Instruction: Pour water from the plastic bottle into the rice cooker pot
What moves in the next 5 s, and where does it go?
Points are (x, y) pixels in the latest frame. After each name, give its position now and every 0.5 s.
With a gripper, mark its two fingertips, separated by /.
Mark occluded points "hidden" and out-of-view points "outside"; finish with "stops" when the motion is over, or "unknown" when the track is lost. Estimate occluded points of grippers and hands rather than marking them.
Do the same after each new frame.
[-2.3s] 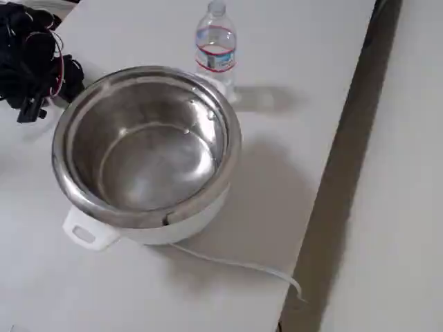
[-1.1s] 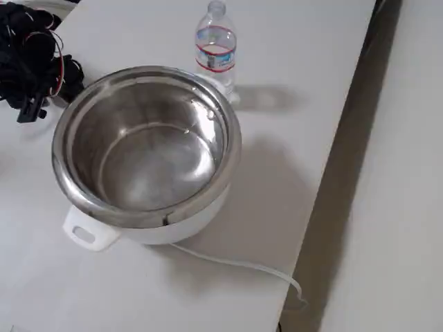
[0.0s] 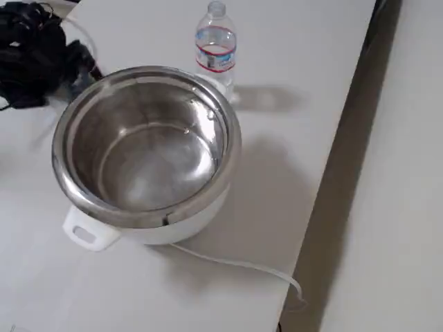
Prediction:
clear plastic water bottle: (215, 57) (215, 57) (215, 57) (222, 61) (230, 65) (235, 63) (238, 51) (233, 37) (216, 20) (199, 3) (194, 27)
black robot gripper: (102, 111)/(111, 104) (143, 96)/(151, 72) (184, 82)/(190, 41) (205, 89)/(208, 52) (225, 97)/(227, 63) (239, 96)/(238, 65) (242, 81)/(241, 52) (236, 63)/(235, 37) (219, 40)/(218, 18) (201, 17)/(201, 0) (203, 22)/(194, 19)

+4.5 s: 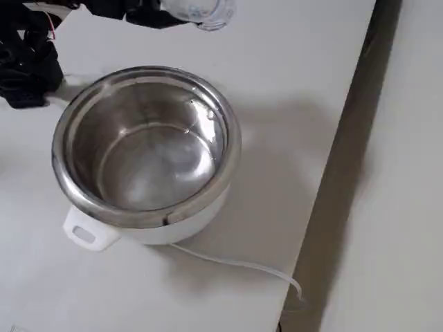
clear plastic water bottle: (199, 3) (194, 27) (189, 50) (189, 63) (189, 69) (186, 72) (180, 67) (173, 62) (172, 62) (178, 60) (204, 38)
black robot gripper: (201, 17)/(201, 0) (203, 22)/(194, 19) (205, 28)/(187, 37) (206, 37)/(184, 49) (205, 46)/(184, 55) (202, 50)/(182, 57) (197, 43)/(177, 52) (191, 36)/(172, 47) (190, 37)/(171, 47) (194, 39)/(178, 47) (211, 27)/(202, 29)

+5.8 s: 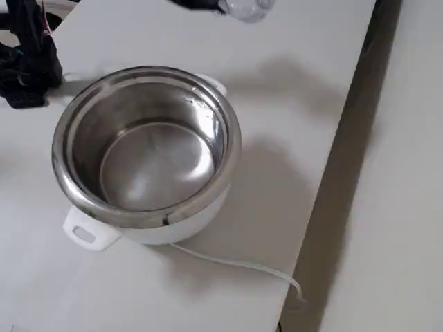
clear plastic water bottle: (246, 3) (233, 24) (230, 38) (244, 39) (258, 39) (242, 47) (214, 56) (187, 65) (170, 71) stops
black robot gripper: (237, 8)/(241, 0) (230, 42)/(231, 23) (226, 61)/(224, 35) (226, 59)/(219, 28) (226, 57)/(215, 21) (199, 51)/(192, 6) (154, 74)/(152, 45) (109, 97)/(112, 84) (82, 111)/(88, 107) stops

